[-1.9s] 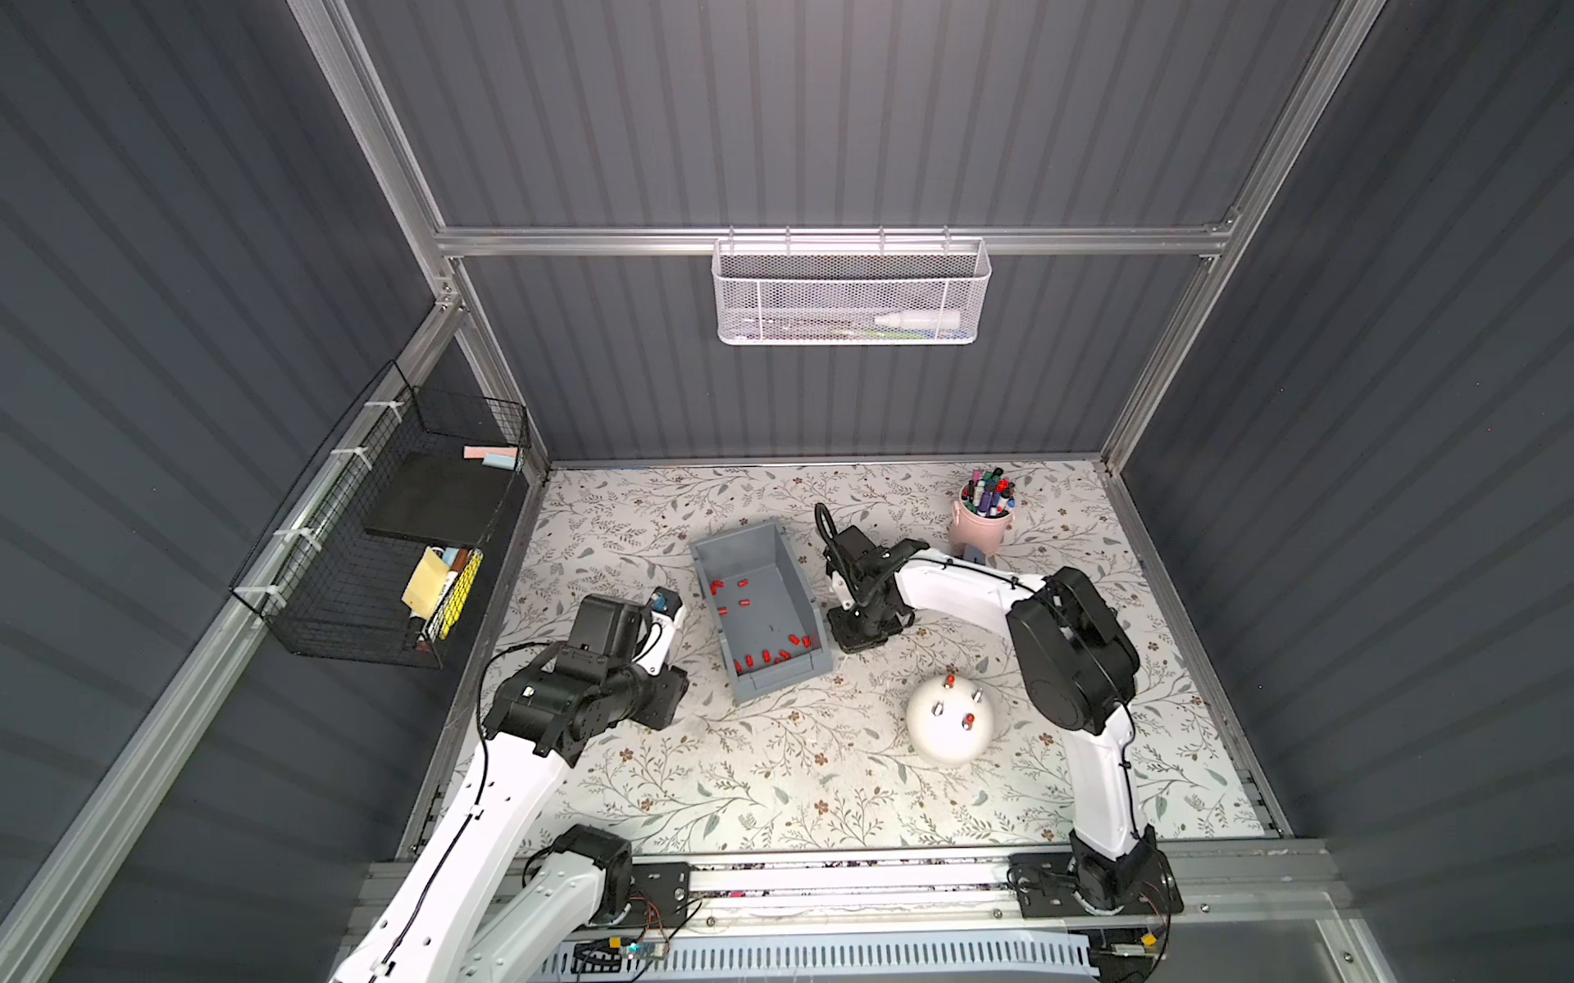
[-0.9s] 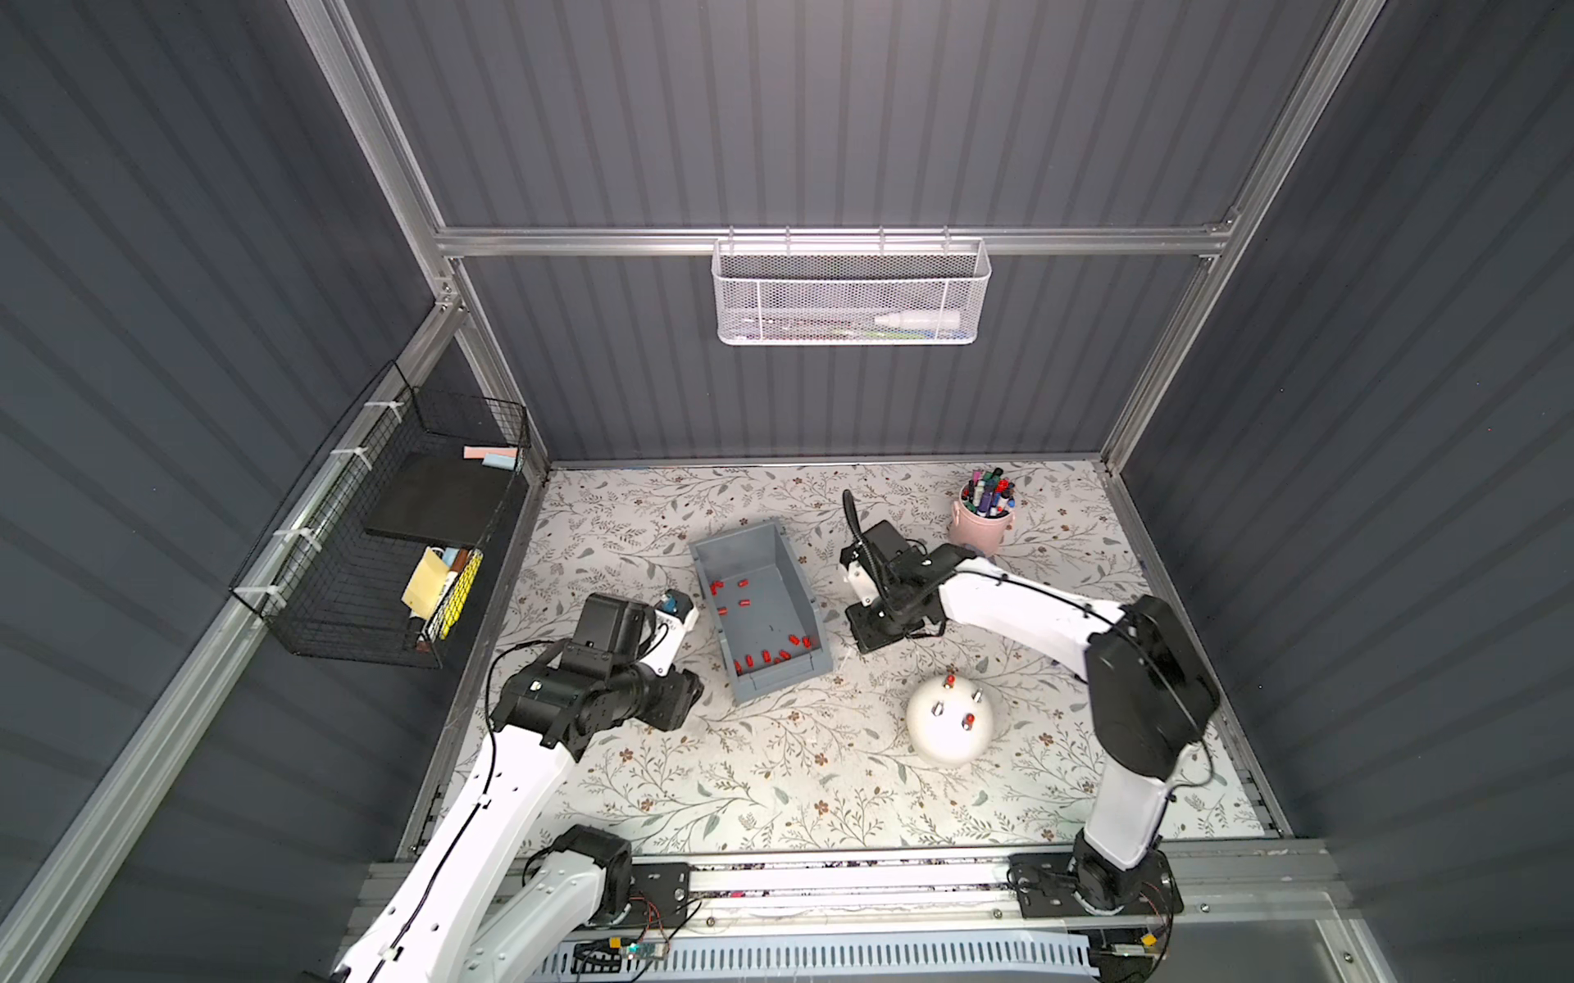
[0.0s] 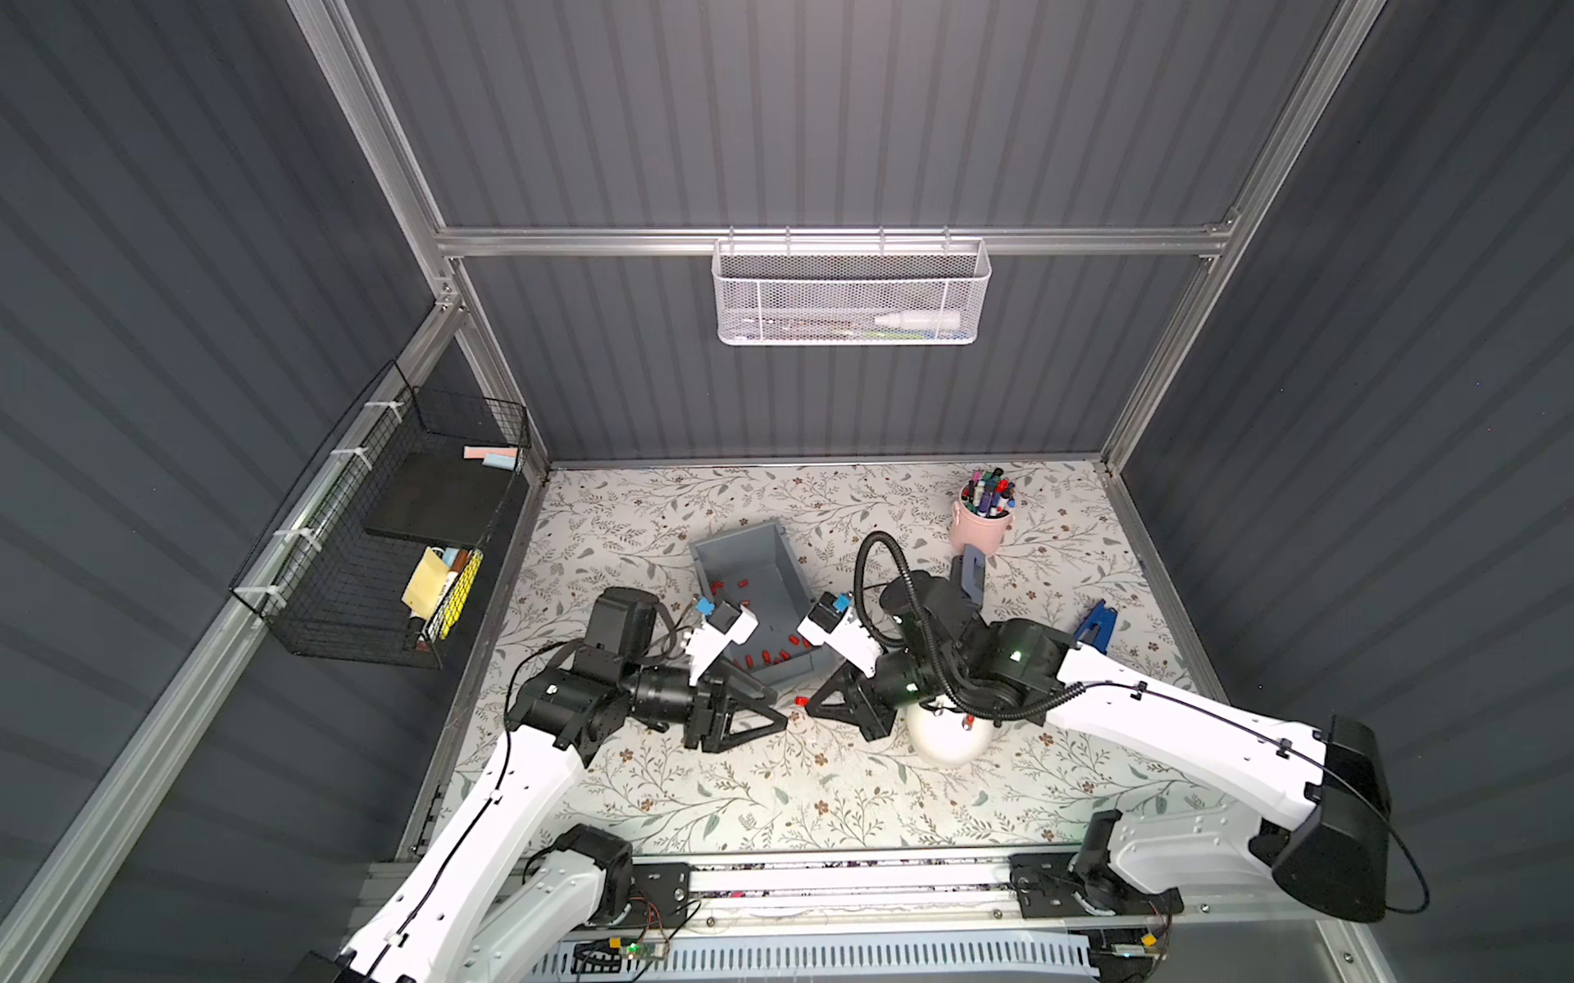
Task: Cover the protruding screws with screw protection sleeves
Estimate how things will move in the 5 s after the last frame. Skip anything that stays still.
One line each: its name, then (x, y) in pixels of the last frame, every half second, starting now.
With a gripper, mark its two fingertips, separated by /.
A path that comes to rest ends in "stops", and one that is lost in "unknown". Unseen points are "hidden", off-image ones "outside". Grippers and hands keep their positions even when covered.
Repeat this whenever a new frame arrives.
red screw sleeve: (799, 703) hidden hidden (782, 710) (766, 677) (773, 645) (776, 649) (777, 650) (826, 660) hidden hidden
robot's left gripper: (776, 698)/(784, 722) (778, 710)/(780, 716) (778, 713)/(778, 715) (773, 710)/(773, 712) (769, 656)/(770, 658) (767, 643)/(768, 645) (770, 645)/(770, 647) (772, 651)/(772, 653) (752, 638)/(774, 684) (731, 651)/(768, 697) (718, 656)/(761, 699)
robot's right gripper: (809, 709)/(809, 709) (787, 722)/(787, 722) (786, 722)/(786, 722) (783, 724)/(792, 699) (764, 686)/(766, 669) (783, 658)/(786, 644) (779, 662)/(781, 649) (778, 656)/(779, 653) (809, 662)/(809, 662) (956, 663)/(956, 663) (1005, 668)/(1005, 668)

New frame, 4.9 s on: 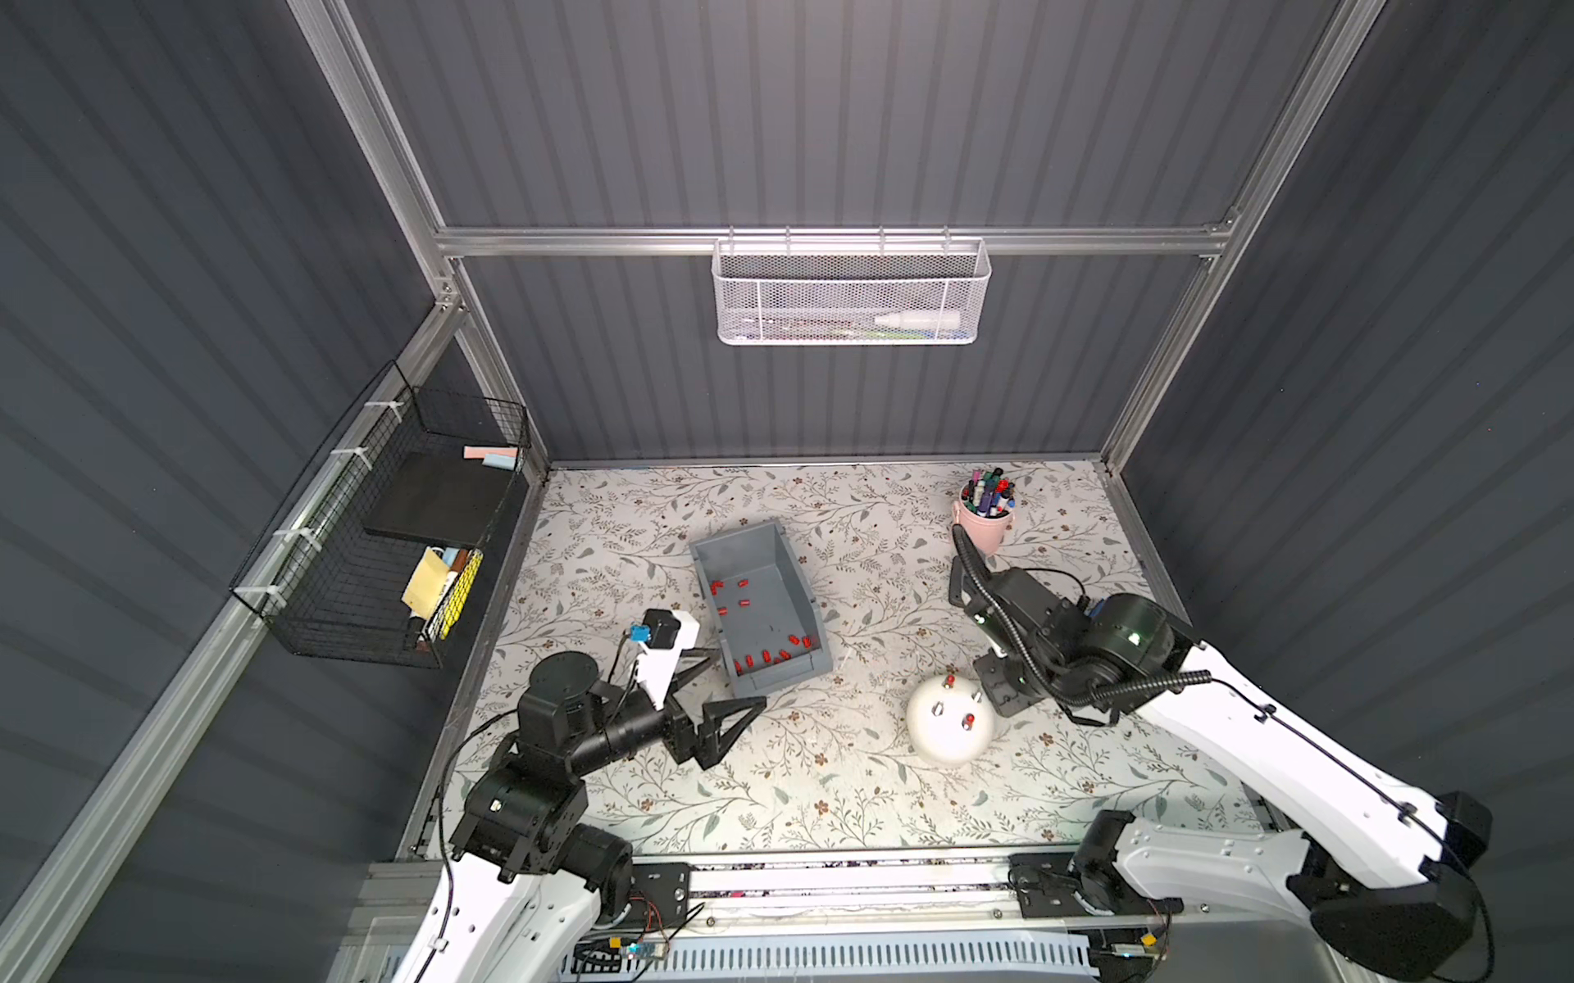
robot's left gripper: (720, 655)/(762, 699) (716, 658)/(759, 701) (715, 659)/(759, 702) (715, 658)/(759, 702) (716, 659)/(760, 701) (717, 659)/(760, 702) (717, 659)/(760, 702) (717, 659)/(760, 702) (719, 659)/(761, 701) (680, 653)/(735, 676) (633, 670)/(685, 672)
robot's right gripper: (1000, 669)/(1000, 669) (989, 680)/(989, 680) (985, 683)/(985, 683) (988, 682)/(988, 682) (989, 687)/(989, 687) (986, 687)/(986, 687) (985, 688)/(985, 688) (982, 690)/(985, 689) (967, 691)/(984, 683) (929, 636)/(950, 628) (773, 621)/(788, 612)

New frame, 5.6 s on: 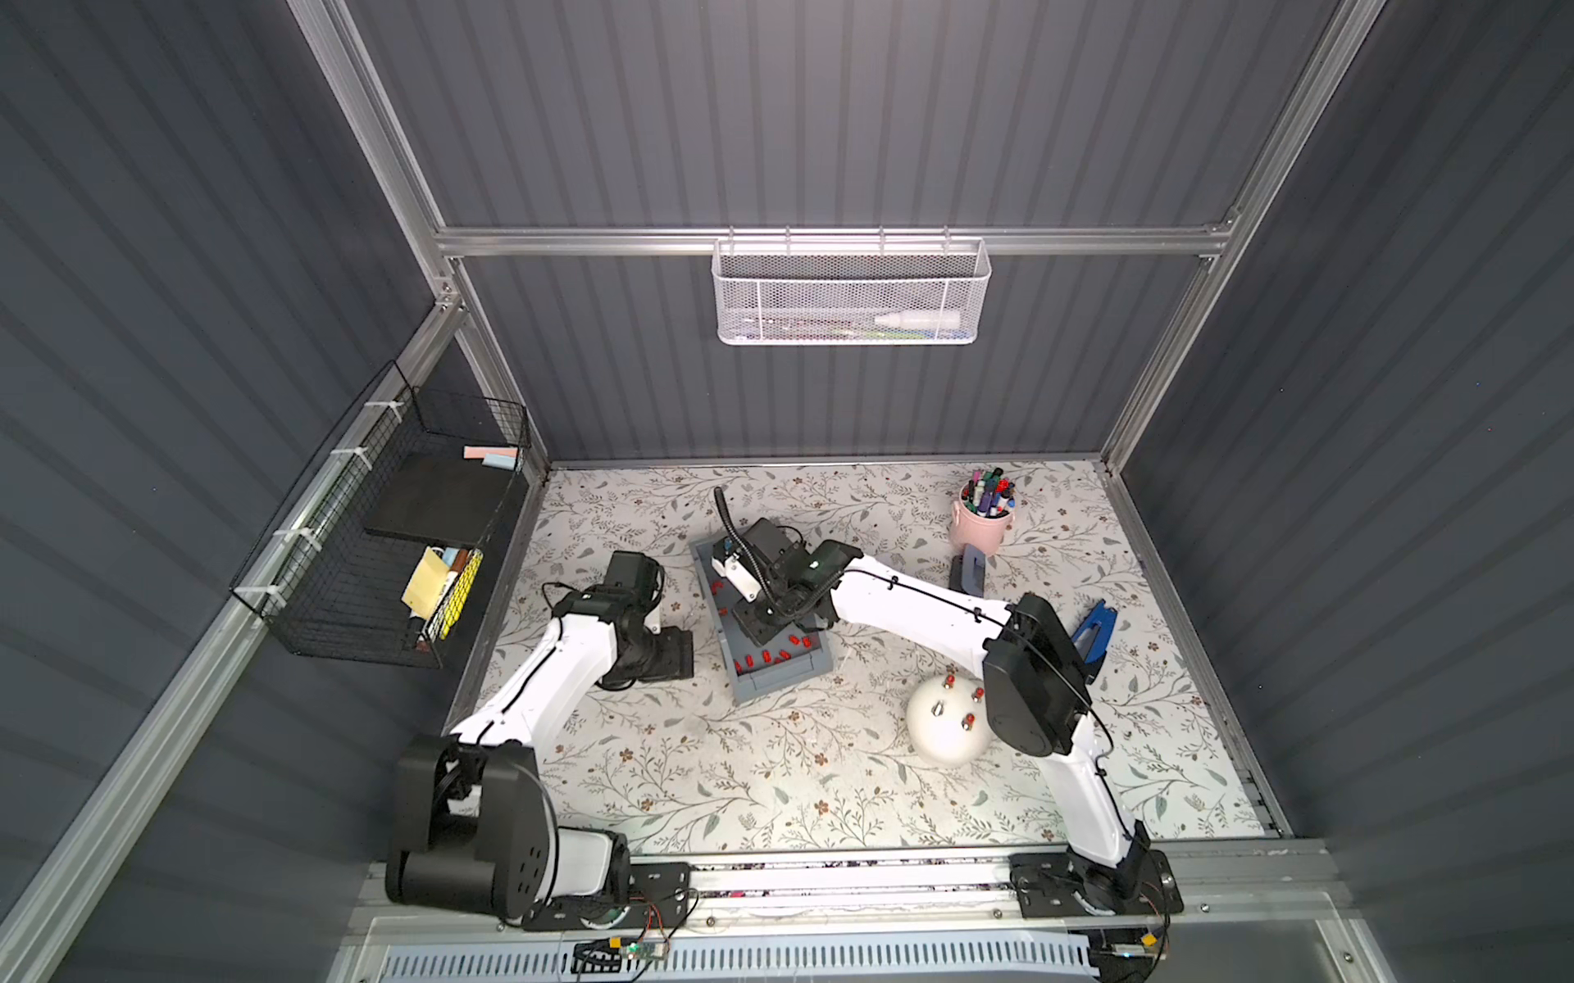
robot's left gripper: (637, 673)/(689, 666) (651, 662)/(700, 653) (652, 659)/(702, 650) stops

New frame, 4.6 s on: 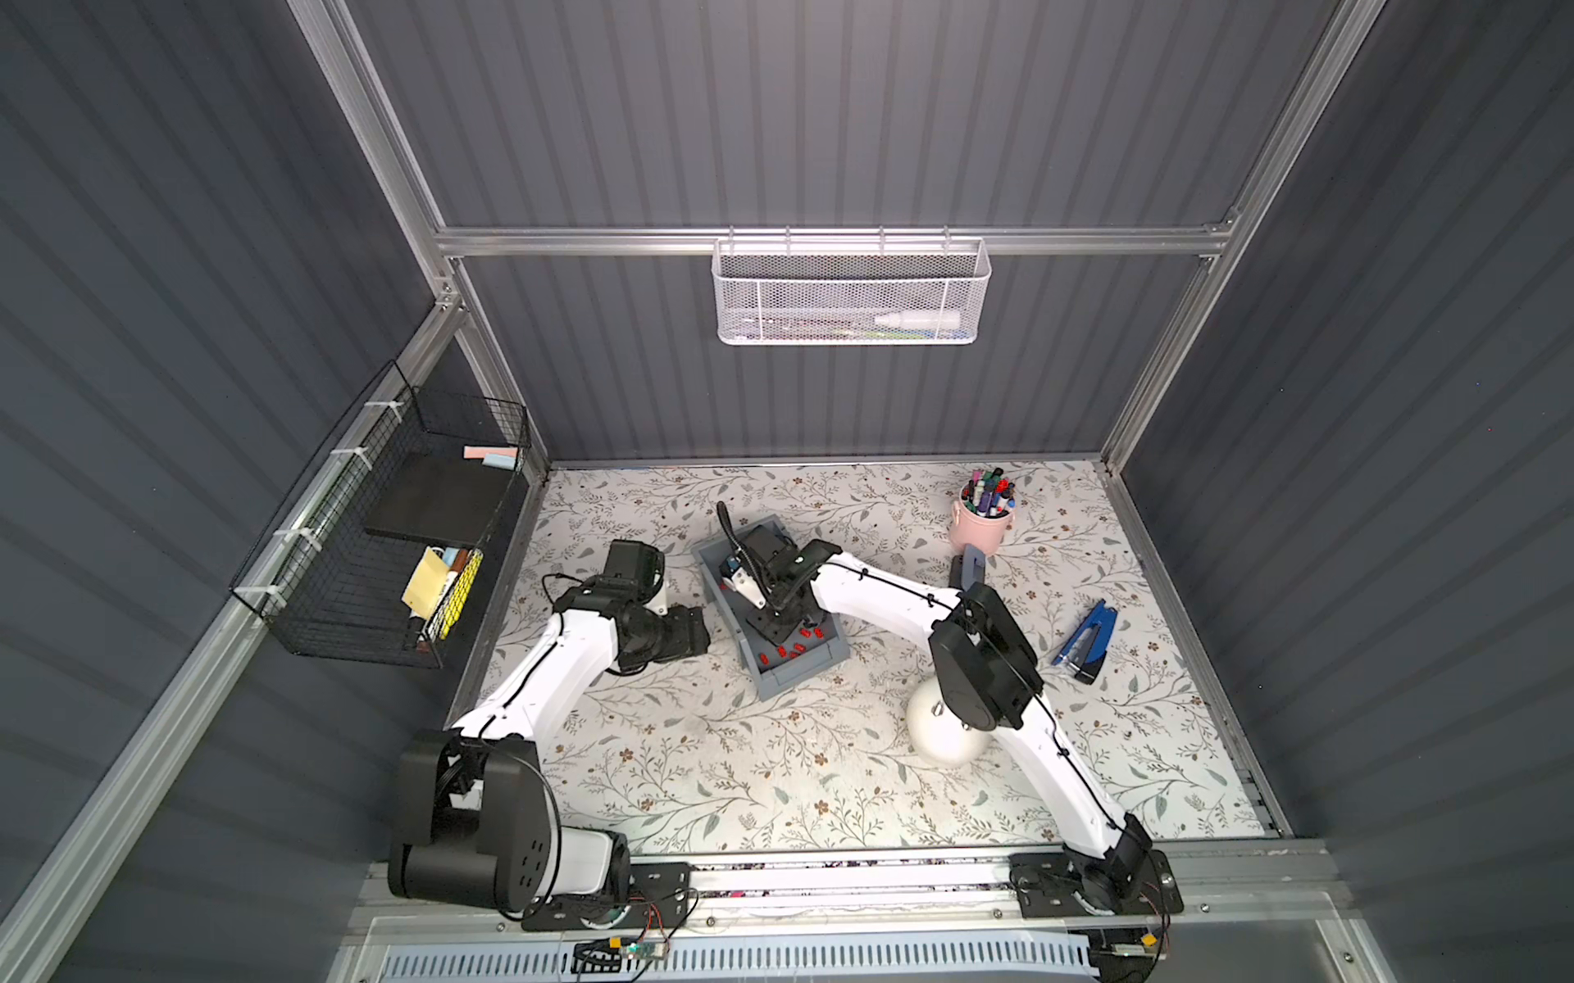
robot's left gripper: (658, 652)/(708, 640) (660, 653)/(710, 641) (661, 653)/(711, 642) (664, 632)/(714, 624) (771, 564)/(788, 577) (815, 551)/(819, 569) (814, 514)/(814, 532) (814, 520)/(814, 539) stops
robot's right gripper: (766, 630)/(773, 620) (765, 628)/(772, 619) (769, 623)/(770, 622) (772, 585)/(772, 584) (804, 550)/(804, 550) (827, 536)/(827, 536) (821, 541)/(821, 541) (828, 530)/(828, 530) (824, 522)/(824, 522) stops

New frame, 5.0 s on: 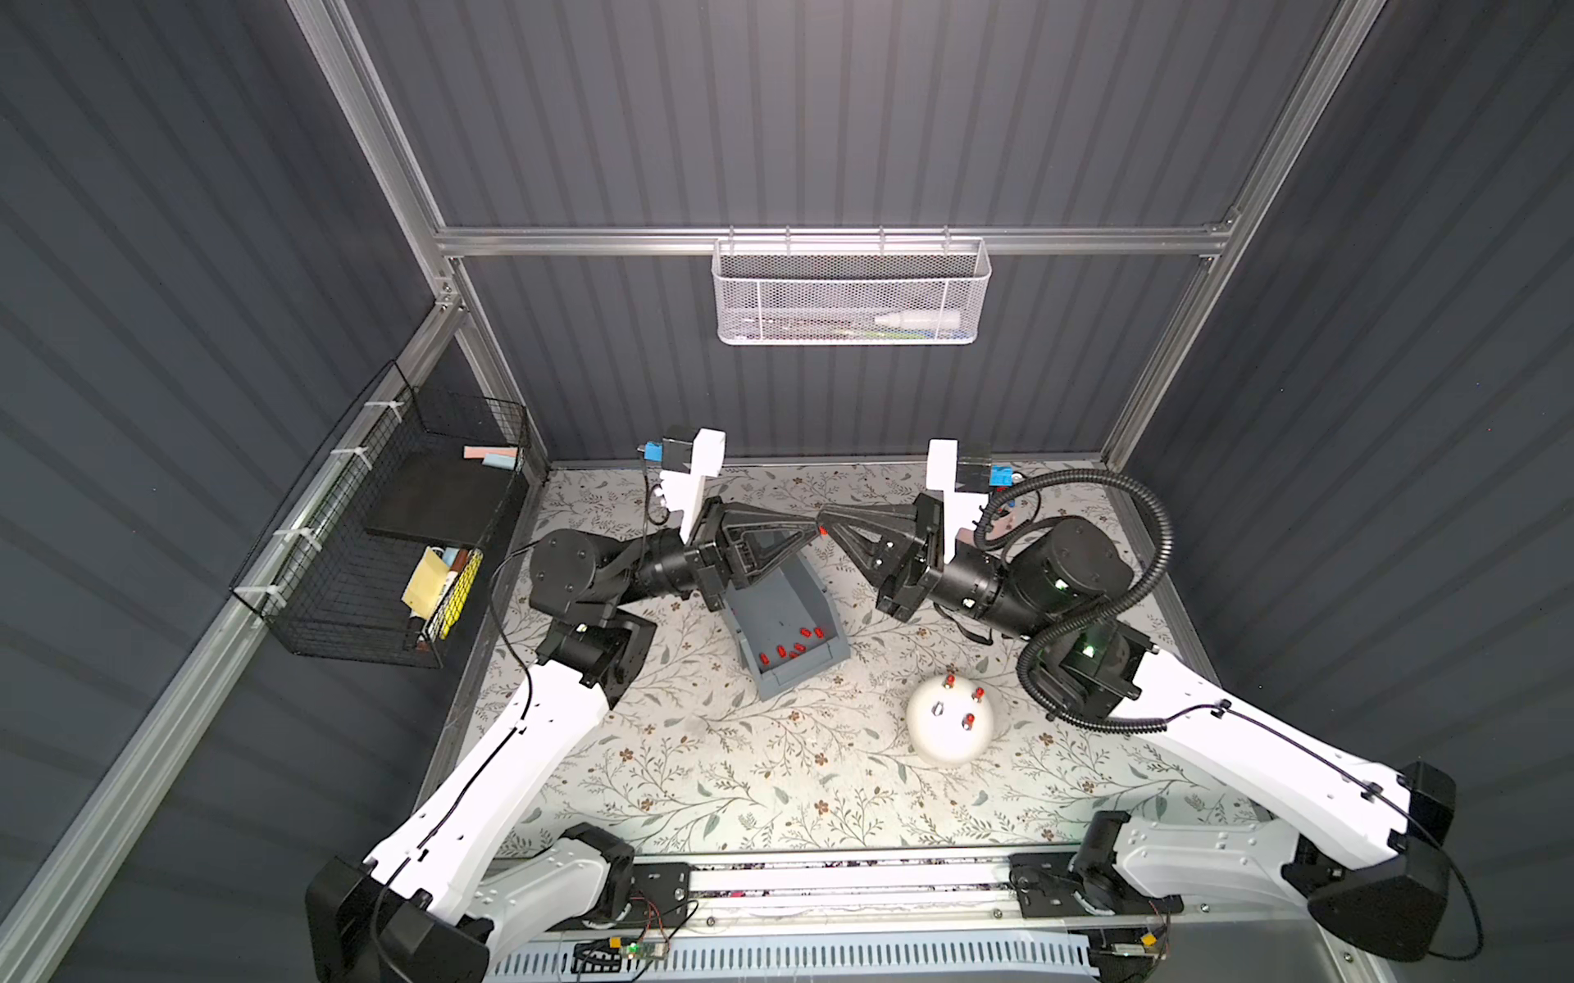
red screw sleeve: (821, 528) (812, 581) (797, 663) (798, 673) (798, 673) (797, 673) (798, 673) (798, 673) (794, 671) hidden hidden
robot's left gripper: (817, 527)/(817, 529) (815, 575)/(815, 577) (784, 675)/(784, 678) (790, 670)/(790, 673) (790, 671)/(790, 674) (791, 670)/(791, 673) (793, 670)/(793, 673) (794, 669)/(794, 672) (785, 629)/(795, 701) (739, 632)/(772, 696) (729, 636)/(765, 695)
robot's right gripper: (821, 513)/(821, 512) (826, 531)/(840, 498) (862, 609)/(860, 578) (806, 652)/(805, 627) (805, 672)/(804, 649) (804, 674)/(803, 657) (803, 673)/(803, 666) (805, 669)/(805, 669) (810, 665)/(810, 665) (909, 665)/(909, 665) (952, 693)/(952, 693)

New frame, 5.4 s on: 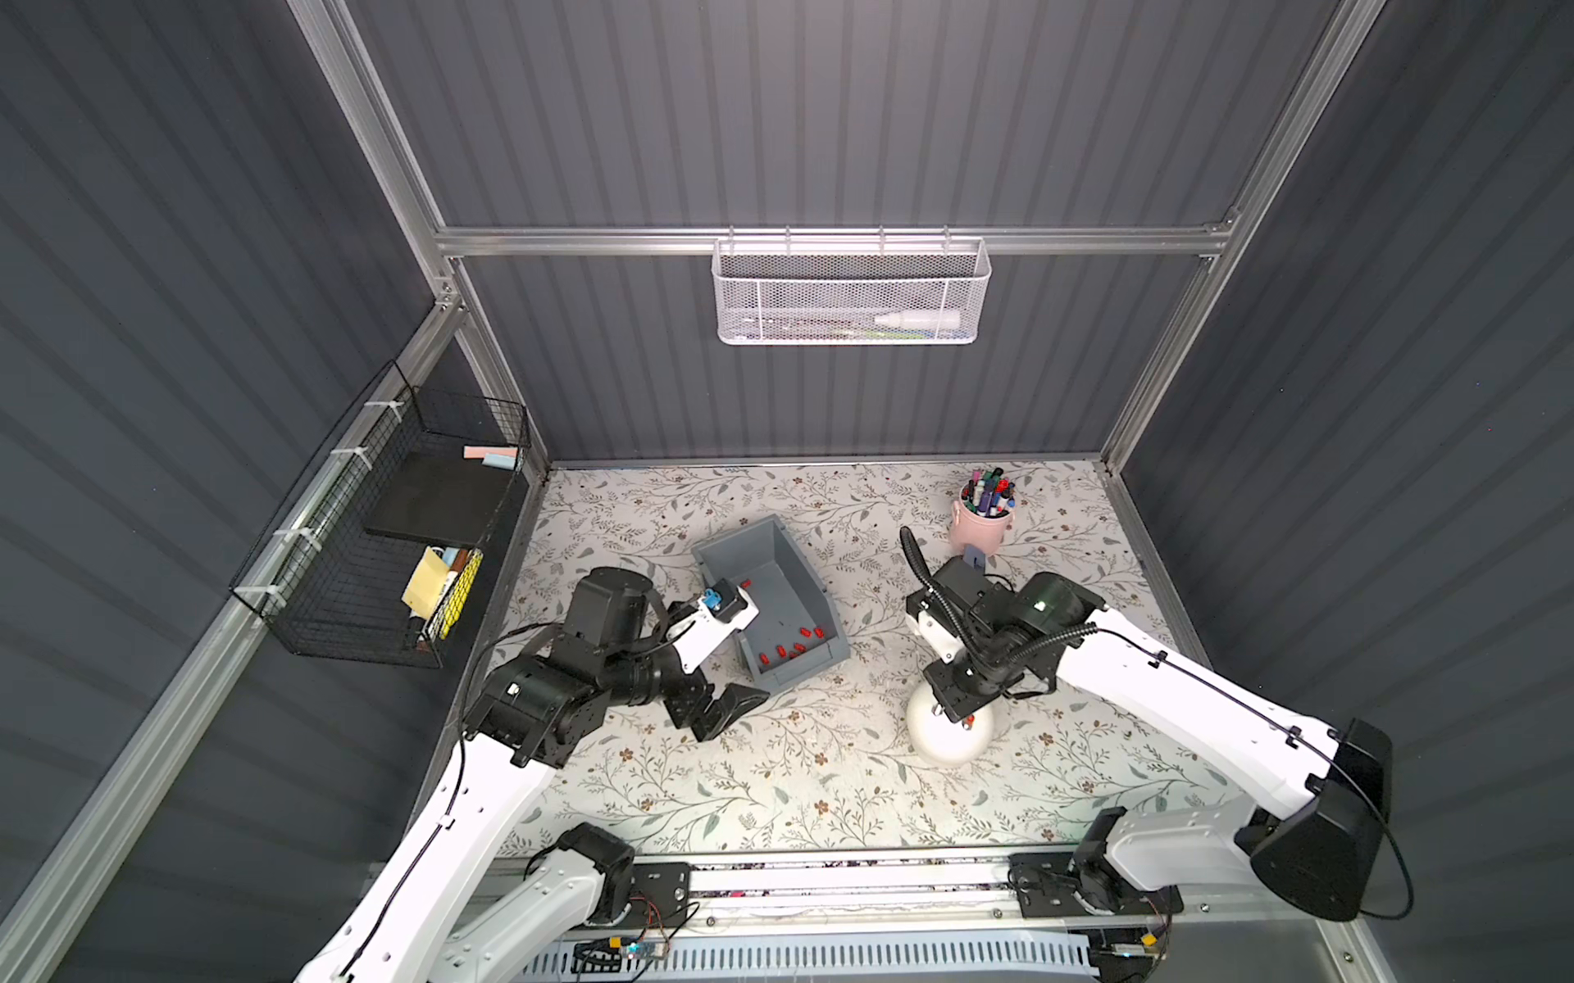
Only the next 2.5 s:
robot's left gripper: (728, 636)/(764, 696) (728, 636)/(764, 696) (720, 632)/(760, 690) (586, 669)/(655, 676) (543, 721)/(608, 724) (598, 660)/(659, 658)
robot's right gripper: (947, 697)/(947, 697) (944, 700)/(944, 700) (930, 710)/(954, 697) (993, 582)/(1017, 580) (1058, 629)/(1101, 641) (1025, 597)/(1067, 604)

